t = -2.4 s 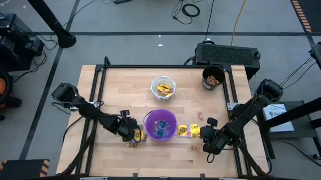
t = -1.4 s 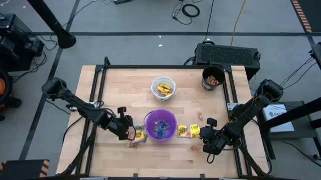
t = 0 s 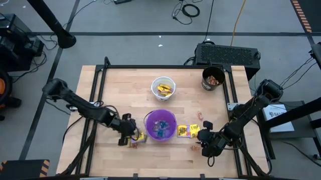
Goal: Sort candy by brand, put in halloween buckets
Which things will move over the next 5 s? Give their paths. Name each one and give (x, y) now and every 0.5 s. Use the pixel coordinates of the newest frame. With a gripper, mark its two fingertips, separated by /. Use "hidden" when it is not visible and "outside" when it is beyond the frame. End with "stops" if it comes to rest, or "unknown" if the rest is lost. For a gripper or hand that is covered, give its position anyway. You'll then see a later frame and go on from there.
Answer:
blue-green wrapped candy: hidden hidden hidden (157, 119) (158, 117) (165, 111) (175, 111) (197, 75) (192, 87) hidden hidden
robot's left gripper: (134, 134)/(134, 134) (149, 127)/(149, 127) (157, 118)/(157, 119) (158, 120)/(158, 120) (154, 115)/(155, 121) (144, 114)/(145, 122) stops
robot's right gripper: (196, 143)/(197, 138) (172, 133)/(172, 126) (160, 126)/(160, 116) (156, 122)/(156, 116) (156, 119)/(156, 117) (169, 117)/(169, 115) (175, 114)/(175, 112) (195, 74)/(197, 73) (191, 89)/(192, 87) (212, 67)/(213, 66) (214, 73)/(217, 71)

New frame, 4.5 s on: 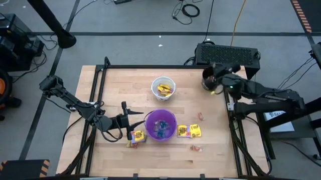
robot's left gripper: (144, 113)/(145, 121) (144, 113)/(145, 121) (144, 113)/(145, 121) (144, 113)/(145, 121) (142, 104)/(145, 111) (146, 86)/(148, 93) (138, 68)/(142, 74) (142, 73)/(145, 76) stops
robot's right gripper: (212, 67)/(213, 66) (214, 73)/(217, 71) (200, 96)/(204, 91) (199, 99)/(203, 94) (200, 92)/(204, 87) (207, 66)/(212, 63) (213, 59)/(217, 58) (213, 66)/(218, 66) (206, 78)/(210, 78) stops

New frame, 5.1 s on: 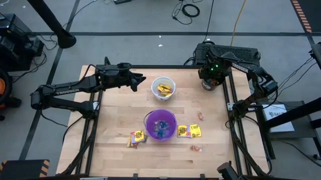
blue-green wrapped candy: hidden hidden hidden hidden (204, 75) (188, 100) (175, 115) (165, 123) (159, 127) stops
robot's left gripper: (143, 75)/(146, 78) (143, 75)/(146, 78) (143, 75)/(146, 78) (143, 75)/(146, 78) (143, 75)/(146, 78) (142, 72)/(145, 75) (142, 74)/(145, 77) (137, 85)/(140, 88) (135, 95)/(137, 97) stops
robot's right gripper: (206, 79)/(210, 79) (205, 81)/(210, 81) (206, 80)/(208, 80) (208, 80)/(208, 80) (207, 76)/(207, 76) (192, 94)/(192, 94) (167, 121)/(167, 120) (193, 108)/(197, 103) (210, 115)/(216, 113) (198, 114)/(205, 114) (198, 118)/(201, 118)

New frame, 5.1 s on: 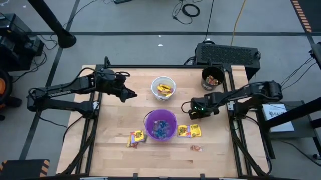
pink wrapped candy: hidden (193, 100) (198, 61) (203, 55) (205, 55) (206, 53) (206, 55) (206, 56) (193, 75) (175, 99) (164, 118)
robot's left gripper: (135, 93)/(137, 96) (135, 86)/(137, 88) (138, 77)/(141, 78) (140, 71)/(143, 72) (137, 63)/(140, 63) (138, 67)/(142, 67) (134, 63)/(138, 62) (135, 63)/(139, 63) (143, 77)/(146, 78) (133, 104)/(137, 107) (125, 122)/(128, 126)
robot's right gripper: (198, 118)/(200, 118) (190, 106)/(190, 106) (197, 61)/(197, 61) (201, 55)/(201, 55) (203, 56)/(203, 56) (203, 55)/(203, 55) (203, 55)/(203, 54) (204, 56)/(204, 56) (202, 74)/(201, 74) (172, 103)/(173, 103) (164, 115)/(165, 113)

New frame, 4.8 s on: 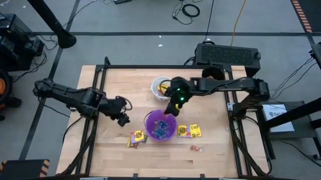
pink wrapped candy: (165, 114) (163, 123) stops
yellow candy packet: (138, 136) (138, 136) (138, 136) (137, 134) (137, 132) (136, 123) (130, 79) (124, 48) (132, 51) (134, 51) (133, 46)
robot's left gripper: (126, 118)/(130, 121) (124, 132)/(127, 136) (131, 129)/(132, 139) (133, 131)/(133, 139) (135, 135)/(135, 136) (131, 128)/(132, 128) (135, 82)/(136, 82) (123, 47)/(123, 47) (132, 52)/(133, 53) (134, 52)/(134, 53) (134, 50)/(134, 50)
robot's right gripper: (165, 113)/(165, 112) (165, 109)/(167, 107) (173, 91)/(175, 88) (175, 94)/(177, 91) (176, 95)/(178, 91) (176, 90)/(177, 86) (172, 78)/(173, 74) (171, 75)/(173, 72) (172, 78)/(174, 75) stops

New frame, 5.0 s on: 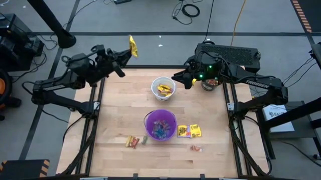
yellow candy packet: (133, 46) (156, 60) (166, 86) (164, 91) stops
robot's left gripper: (134, 50)/(134, 50) (154, 62)/(155, 62) (162, 84)/(163, 84) (158, 77)/(163, 80) (147, 61)/(152, 66) (141, 66)/(143, 71) (138, 76)/(140, 80) (136, 78)/(139, 83) stops
robot's right gripper: (172, 78)/(174, 75) (175, 77)/(177, 75) (188, 75)/(190, 72) (189, 75)/(191, 72) (196, 82)/(199, 79) (196, 93)/(196, 93) (208, 110)/(209, 107) (200, 123)/(202, 116) (196, 126)/(199, 120) (197, 134)/(197, 128) (198, 133)/(198, 133)

